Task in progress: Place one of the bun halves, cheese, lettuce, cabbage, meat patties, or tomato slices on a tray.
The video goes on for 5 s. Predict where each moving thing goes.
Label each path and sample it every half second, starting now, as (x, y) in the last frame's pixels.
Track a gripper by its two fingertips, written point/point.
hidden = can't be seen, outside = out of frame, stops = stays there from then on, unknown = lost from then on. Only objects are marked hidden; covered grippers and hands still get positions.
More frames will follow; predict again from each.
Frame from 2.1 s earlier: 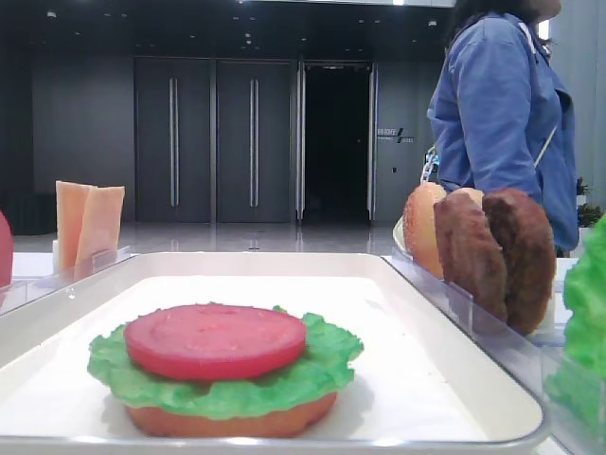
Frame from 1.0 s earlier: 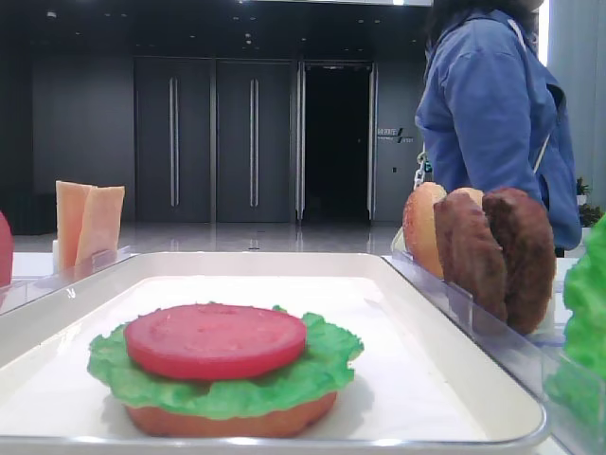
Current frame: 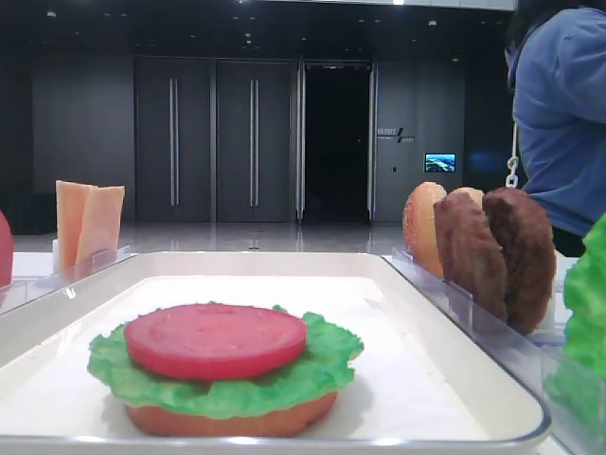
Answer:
brown meat patty: (472, 261) (472, 261) (472, 261) (472, 261) (472, 261) (472, 261) (472, 261) (472, 261) (461, 240) (434, 189) (407, 138)
black robot gripper: outside outside outside (500, 91)/(602, 113) (405, 102)/(518, 118) (376, 151)/(492, 159) (378, 196)/(493, 202) (392, 223)/(494, 228) (406, 220)/(486, 224) (395, 162)/(461, 168) (385, 105)/(435, 112)

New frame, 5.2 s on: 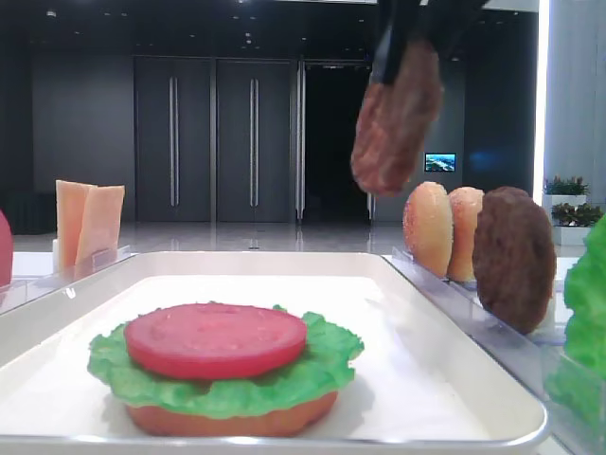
brown meat patty: (397, 118) (331, 135) (265, 153) (199, 171) (195, 203) (195, 235) (194, 268) (207, 292) (221, 315) stops
black robot gripper: (381, 82)/(425, 89) (323, 94)/(367, 107) (265, 106)/(309, 125) (207, 118)/(251, 142) (207, 150)/(251, 177) (210, 182)/(253, 212) (213, 214)/(255, 247) (260, 175)/(323, 219) (311, 129)/(396, 187) outside outside

